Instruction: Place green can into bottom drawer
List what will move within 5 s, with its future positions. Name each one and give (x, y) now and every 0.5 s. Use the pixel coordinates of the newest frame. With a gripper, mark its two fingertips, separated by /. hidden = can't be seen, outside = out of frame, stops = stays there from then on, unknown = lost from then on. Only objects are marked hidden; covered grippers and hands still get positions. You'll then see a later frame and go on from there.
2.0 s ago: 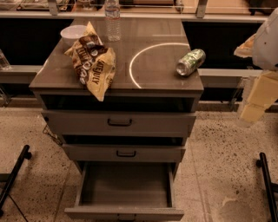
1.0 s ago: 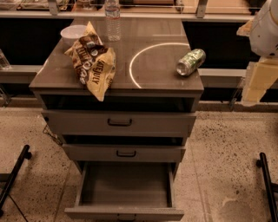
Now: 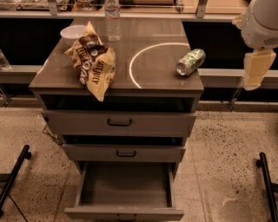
robot gripper: (232, 23)/(250, 89) (218, 22)/(247, 78) (204, 28)/(242, 72) (194, 36)/(235, 70) (190, 43)/(231, 73) (186, 46)/(228, 75) (185, 46)/(227, 74) (175, 46)/(219, 72) (171, 47)/(216, 72) (179, 56)/(203, 70) (183, 57)/(200, 68)

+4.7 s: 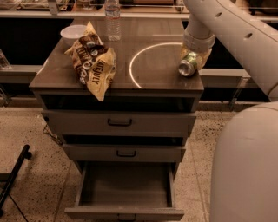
green can: (191, 63) (192, 62) (200, 55) (204, 51) (205, 50) (201, 56) (190, 71) (189, 73) (187, 79) (186, 84) (185, 85)
robot gripper: (182, 58)/(199, 69) (183, 57)/(200, 68) (191, 49)/(209, 63) (195, 45)/(214, 60) (195, 45)/(215, 60) (190, 51)/(211, 64) (179, 65)/(202, 77) (178, 68)/(200, 79) (176, 76)/(196, 84) (175, 82)/(193, 88) (174, 84)/(192, 89)

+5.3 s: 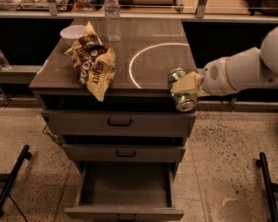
green can: (182, 90) (180, 92) (175, 95) (169, 99) (163, 107) (159, 117) (157, 120) (155, 130) (157, 138) (159, 144) (160, 150)
robot gripper: (173, 88)/(189, 92) (171, 91)/(186, 92) (167, 96)/(181, 94) (162, 102)/(175, 97) (157, 112)/(169, 102) (155, 124)/(162, 109) (154, 128)/(160, 111) (153, 138)/(155, 120) (155, 146)/(155, 127) (158, 152)/(157, 134) (159, 158)/(158, 140)

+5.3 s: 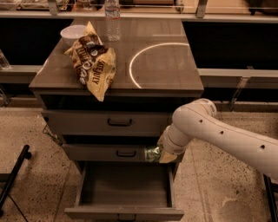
green can: (160, 154) (159, 162) (159, 165) (157, 174) (156, 180) (156, 182) (152, 186) (147, 190) (146, 191) (143, 190) (141, 187)
robot gripper: (160, 162)/(158, 144) (159, 170)/(158, 153) (158, 173)/(158, 156) (157, 182)/(156, 165) (156, 187)/(156, 170) (157, 190)/(156, 174) (152, 194)/(152, 178) (148, 198)/(148, 182) (146, 199)/(146, 183) (143, 198)/(144, 182) (140, 195)/(142, 180)

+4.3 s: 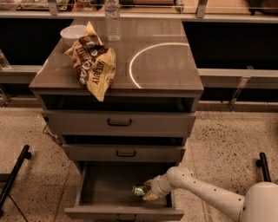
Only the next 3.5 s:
green can: (143, 190) (141, 188) (140, 186) (139, 187) (139, 189) stops
robot gripper: (143, 199)/(144, 183) (141, 196)/(142, 181) (139, 194)/(141, 180) (138, 194)/(140, 179) (138, 198)/(139, 181) (139, 200)/(141, 177) (140, 202)/(144, 172) (140, 203)/(146, 170)

